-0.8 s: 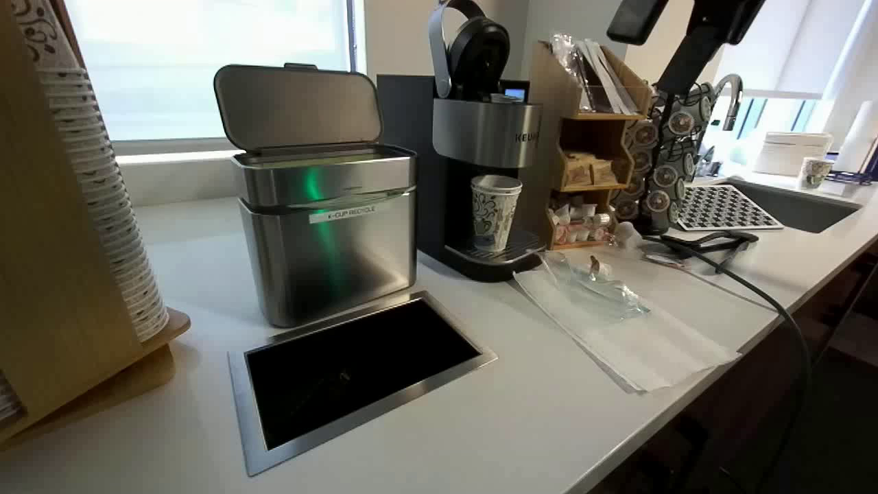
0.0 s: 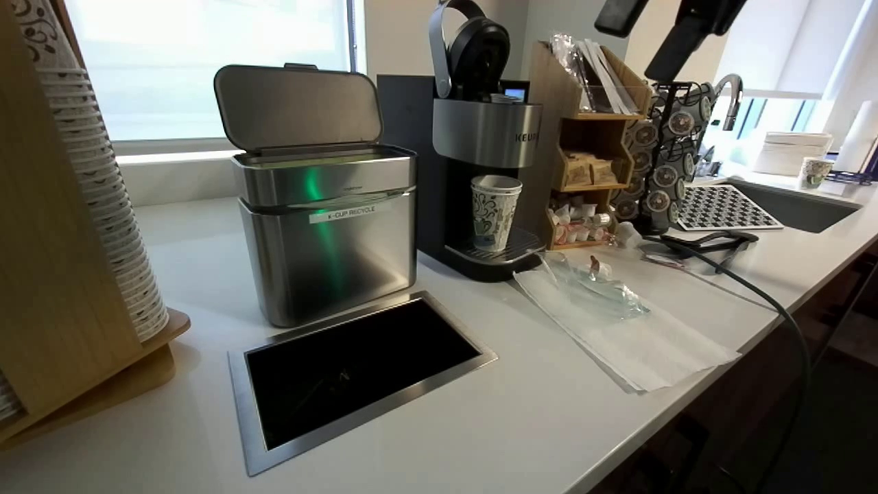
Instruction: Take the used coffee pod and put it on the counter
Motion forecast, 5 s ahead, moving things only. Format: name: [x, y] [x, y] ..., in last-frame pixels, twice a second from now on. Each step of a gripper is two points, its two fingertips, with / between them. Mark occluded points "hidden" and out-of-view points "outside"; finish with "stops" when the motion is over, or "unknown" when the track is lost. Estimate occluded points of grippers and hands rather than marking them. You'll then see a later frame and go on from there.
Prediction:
white coffee pod: [505, 110] [505, 110] [505, 110] [505, 110] [505, 110] [505, 110] [505, 110] [505, 110] [505, 110] [505, 110] [503, 82]
gripper: [656, 79]/[614, 38] [589, 41]/[553, 13] [570, 62]/[532, 43] [568, 65]/[530, 49] [539, 87]/[502, 80] [527, 86]/[487, 78] [523, 94]/[483, 87] [517, 97]/[479, 91] [523, 97]/[485, 93] [516, 98]/[491, 96] [517, 67]/[491, 64]

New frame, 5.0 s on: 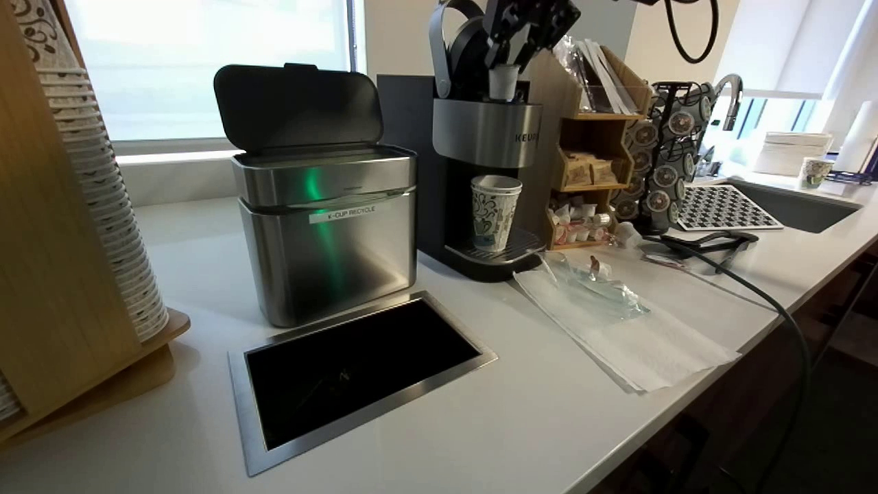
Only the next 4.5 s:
white coffee pod: [503, 82] [502, 39] [564, 128] [570, 212] [554, 254] [535, 267] [508, 285] [486, 294] [479, 295] [479, 295]
gripper: [517, 67]/[491, 64] [519, 25]/[492, 11] [583, 121]/[554, 113] [586, 199]/[558, 193] [567, 242]/[540, 239] [546, 266]/[521, 269] [516, 264]/[492, 270] [492, 281]/[469, 288] [494, 260]/[451, 268] [549, 237]/[499, 245]

